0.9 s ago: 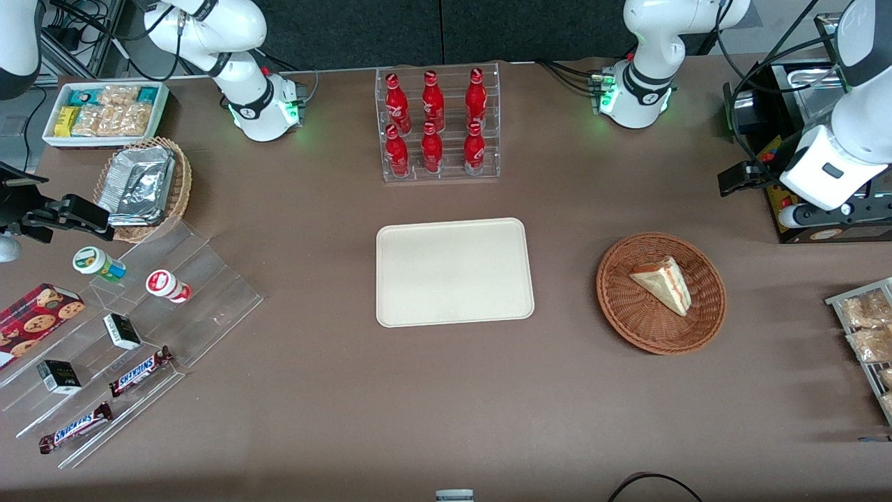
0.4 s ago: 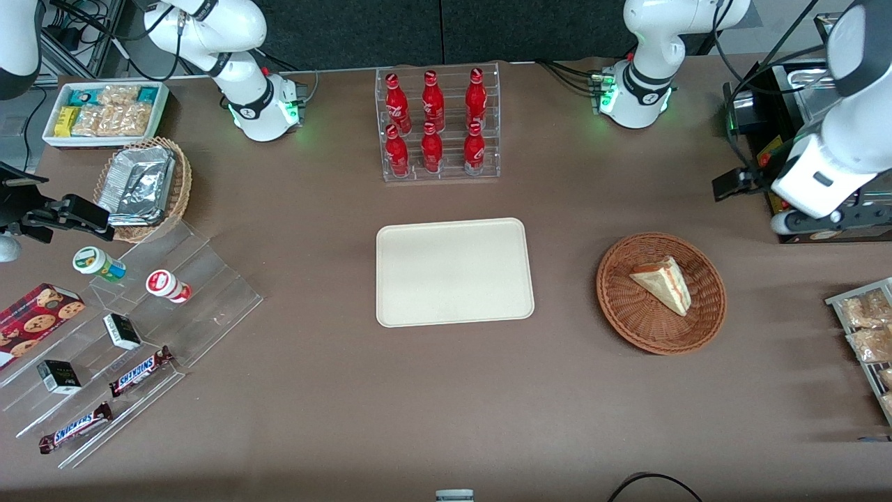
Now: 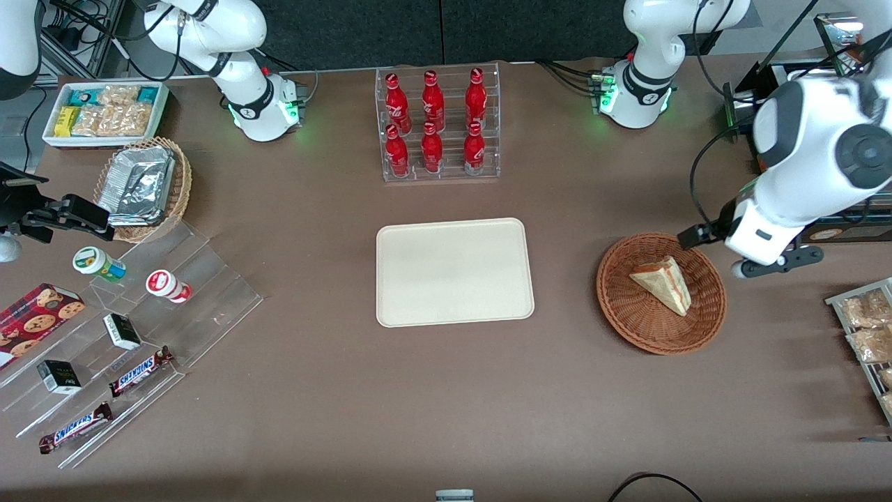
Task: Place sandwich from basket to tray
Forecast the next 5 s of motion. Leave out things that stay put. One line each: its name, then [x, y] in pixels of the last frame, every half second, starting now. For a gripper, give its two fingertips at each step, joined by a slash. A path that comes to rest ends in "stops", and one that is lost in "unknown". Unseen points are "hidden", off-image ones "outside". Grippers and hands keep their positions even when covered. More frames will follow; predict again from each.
triangular sandwich: [663, 284] [663, 284] [663, 284] [663, 284] [655, 285] [588, 287] [525, 283] [475, 276] [447, 272] stops
gripper: [685, 245]/[729, 235] [666, 274]/[698, 253] [659, 288]/[681, 260] [657, 281]/[668, 265] [662, 276]/[668, 269] [579, 269]/[585, 266] [502, 262]/[508, 261] [455, 254]/[461, 254] [448, 257]/[454, 257] [438, 260]/[460, 257] [431, 270]/[469, 264]

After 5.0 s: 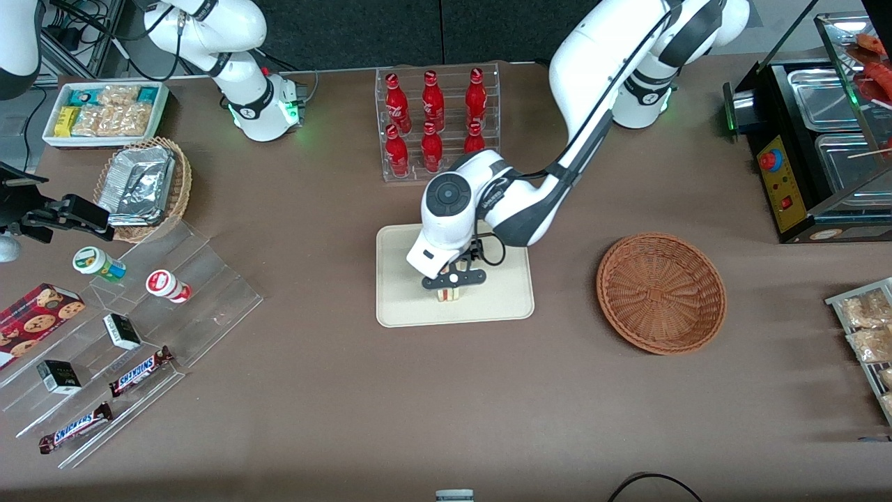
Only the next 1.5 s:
gripper: [429, 269]/[467, 264] [495, 287]/[539, 283] [579, 293]/[624, 290] [661, 258]/[710, 259]

